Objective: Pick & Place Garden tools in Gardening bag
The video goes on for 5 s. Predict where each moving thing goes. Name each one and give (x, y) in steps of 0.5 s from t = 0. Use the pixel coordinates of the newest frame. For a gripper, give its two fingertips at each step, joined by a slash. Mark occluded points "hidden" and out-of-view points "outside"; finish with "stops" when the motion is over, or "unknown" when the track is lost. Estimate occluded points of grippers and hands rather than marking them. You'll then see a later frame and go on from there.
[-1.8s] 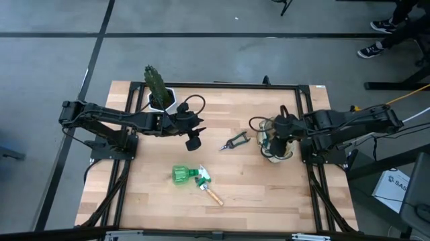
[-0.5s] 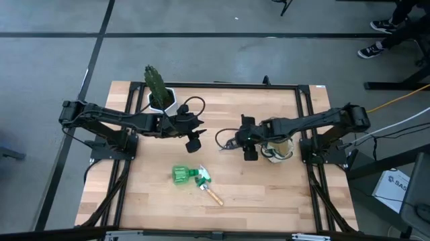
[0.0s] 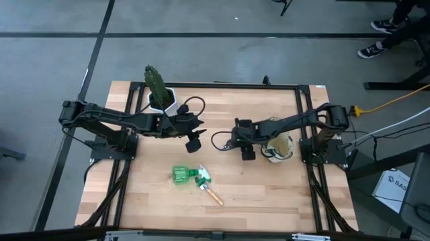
green-handled pruning shears: (236, 141) (234, 145) (232, 149) (230, 153) (229, 171) (229, 173) (244, 161) (247, 143) (251, 123) (257, 104) (271, 102)
robot's right gripper: (241, 146)/(240, 139) (241, 145)/(240, 140) (239, 149)/(240, 145) (235, 159)/(236, 158) (236, 174)/(236, 173) (234, 180)/(234, 179) (246, 168)/(246, 166) (250, 151)/(249, 149) (248, 130)/(248, 128) (255, 116)/(256, 114) (271, 112)/(272, 112)

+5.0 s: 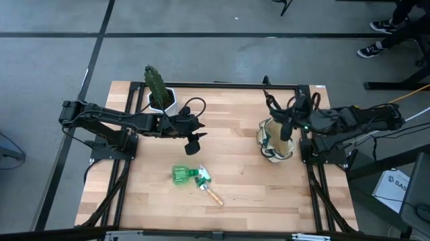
green-handled pruning shears: (271, 102) (275, 105) (278, 107) (282, 110) (276, 114) (270, 118) (267, 121) (267, 123) (268, 125) (271, 125) (272, 130)
robot's right gripper: (271, 112)/(272, 112) (276, 117)/(277, 116) (282, 119)/(282, 119) (284, 121)/(285, 120) (276, 125)/(277, 125) (269, 129)/(270, 129) (269, 130)/(270, 130) (268, 131)/(269, 130) (269, 134)/(270, 134) (271, 134)/(272, 134) (272, 139)/(273, 139)

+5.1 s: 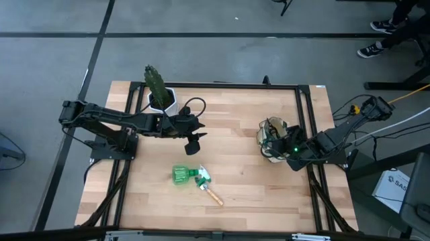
green-handled pruning shears: (272, 131) (271, 133) (270, 137) (270, 140) hidden hidden hidden hidden hidden hidden hidden
robot's right gripper: (273, 141)/(274, 141) (271, 141)/(273, 141) (272, 143)/(274, 143) (275, 137)/(277, 136) (264, 136)/(266, 135) (262, 140)/(264, 139) (269, 135)/(271, 134) (264, 134)/(266, 133) (232, 160)/(233, 157) (215, 191)/(215, 188) (210, 210)/(211, 200)

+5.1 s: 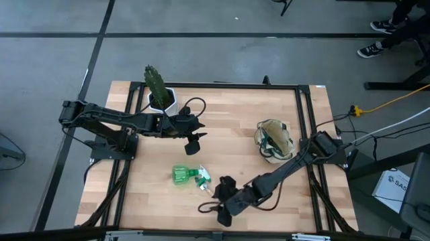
wooden-handled trowel: (209, 191) (209, 191) (208, 190) (208, 188) (212, 191) (219, 196) (225, 195) (229, 191) (224, 176) (225, 150) (238, 130)
robot's right gripper: (210, 208)/(212, 198) (213, 200)/(216, 190) (216, 196)/(219, 187) (219, 192)/(220, 188) (217, 193)/(218, 191) (231, 199)/(232, 197) (237, 203)/(238, 200) (239, 198)/(240, 195) (233, 184)/(234, 181) (230, 160)/(231, 158) (246, 135)/(248, 133)

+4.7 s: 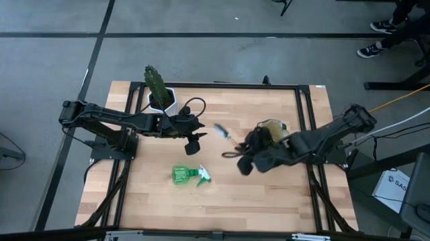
wooden-handled trowel: (228, 137) (245, 125) (262, 112) (265, 114) (268, 116) (271, 120) (271, 132) (270, 140) (269, 139) hidden hidden
robot's right gripper: (236, 148)/(237, 146) (253, 130)/(255, 128) (268, 125)/(270, 123) (269, 124)/(271, 123) (274, 127)/(277, 126) (278, 131)/(280, 130) (281, 142)/(283, 141) (285, 150)/(287, 149) (281, 144)/(283, 143) (279, 143)/(281, 141) (277, 143)/(281, 140)

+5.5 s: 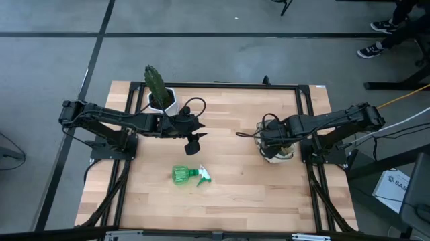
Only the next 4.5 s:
robot's right gripper: (275, 146)/(282, 141) (262, 144)/(268, 138) (242, 146)/(246, 140) (218, 174)/(218, 166) (205, 180)/(205, 170) (197, 191)/(195, 181) (201, 189)/(198, 179) (200, 189)/(198, 179) (199, 186)/(198, 180) (200, 186)/(199, 185)

